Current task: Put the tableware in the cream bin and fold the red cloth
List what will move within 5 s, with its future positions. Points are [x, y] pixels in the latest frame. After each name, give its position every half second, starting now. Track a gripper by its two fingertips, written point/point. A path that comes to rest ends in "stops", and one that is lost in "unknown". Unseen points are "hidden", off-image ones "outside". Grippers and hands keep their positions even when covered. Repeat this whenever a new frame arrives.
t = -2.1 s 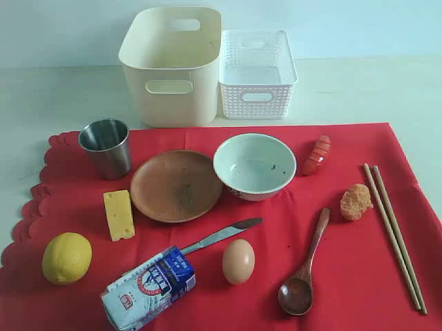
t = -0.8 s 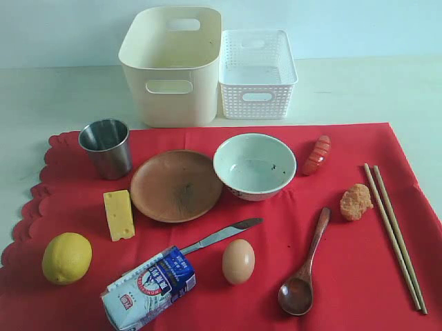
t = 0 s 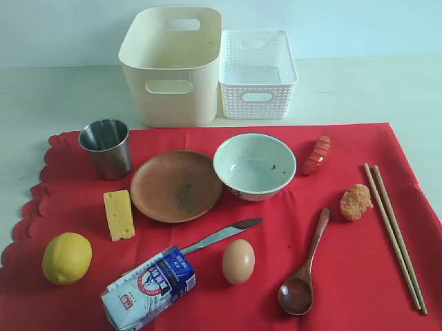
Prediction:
robot's right gripper: outside outside outside outside outside outside outside outside outside [407, 37]/[407, 37] [349, 50]/[350, 50]

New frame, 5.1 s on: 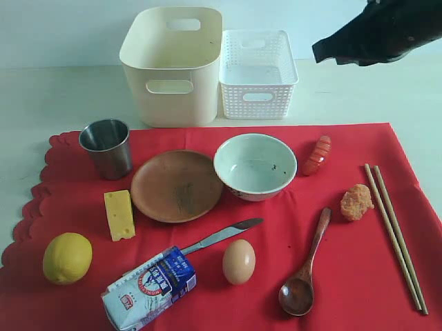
red sausage: [317, 155] [317, 155] [317, 155] [319, 156] [322, 158] [326, 159] [323, 111] [305, 66] [273, 44] [257, 47] [262, 60]
robot's right gripper: [338, 57]/[339, 57] [310, 108]/[326, 103] [307, 142]/[334, 136] [306, 155]/[337, 149] [306, 161]/[342, 154] [312, 169]/[331, 165] [315, 128]/[335, 124] [281, 73]/[300, 70] [265, 52]/[283, 49] [249, 54]/[264, 51] [249, 84]/[263, 80]

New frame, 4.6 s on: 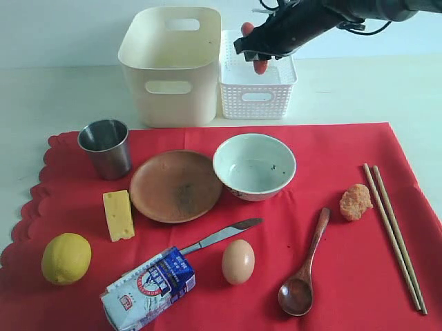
red sausage: [254, 48] [263, 63] [273, 78] [278, 87] stops
robot's right gripper: [246, 58]/[261, 55] [249, 84]/[263, 79] [242, 80]/[270, 71] [244, 40]/[277, 33] [270, 24]/[308, 19] [308, 61]/[349, 52] [333, 142]/[375, 131] [337, 173]/[375, 164] [339, 202]/[376, 194] [337, 217]/[378, 207] [336, 214]/[372, 206]

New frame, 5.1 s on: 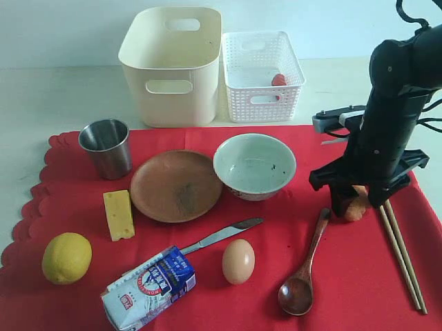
fried chicken nugget: [356, 203] [352, 165] [338, 121] [311, 64] [285, 56] [269, 69] [263, 80] [259, 85] stops
robot's right gripper: [336, 215]/[372, 207] [332, 201]/[362, 195] [321, 129]/[353, 123] [299, 61]/[330, 56] [271, 59]/[297, 54] [256, 68]/[279, 63] [252, 81]/[278, 75] [249, 63]/[283, 55] [243, 28]/[281, 27] [223, 40]/[263, 40] [151, 74]/[195, 62]

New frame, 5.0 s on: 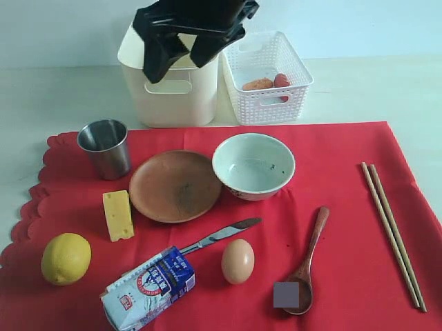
yellow lemon: [67, 259] [67, 259] [67, 259] [67, 259] [67, 259] [69, 243] [80, 167] [90, 90] [162, 21] hidden [300, 1]
robot's right gripper: [147, 78]/[191, 64] [88, 113]/[138, 86] [40, 206]/[91, 165] [40, 264]/[84, 218] [25, 276]/[67, 227] [44, 283]/[79, 240] [26, 251]/[64, 206] [21, 144]/[62, 94] [132, 28]/outside outside outside

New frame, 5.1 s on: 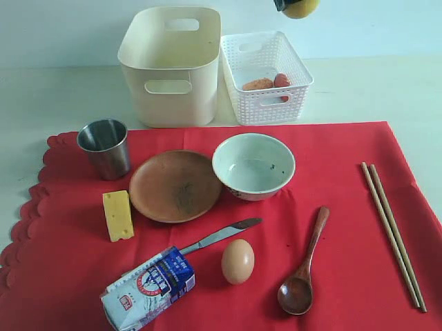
yellow lemon: [300, 1] [274, 62] [261, 81] [253, 93] [253, 93] [253, 93] [253, 93] [253, 93] [253, 93] hidden hidden
robot's right gripper: [277, 3]/outside [257, 62]/[288, 54] [254, 68]/[289, 59] [267, 44]/[308, 36] [237, 41]/[279, 36] [184, 69]/[229, 59] [118, 112]/[166, 92] [83, 176]/[130, 148] [87, 196]/[132, 172] [83, 211]/[127, 185] [86, 224]/[127, 197]

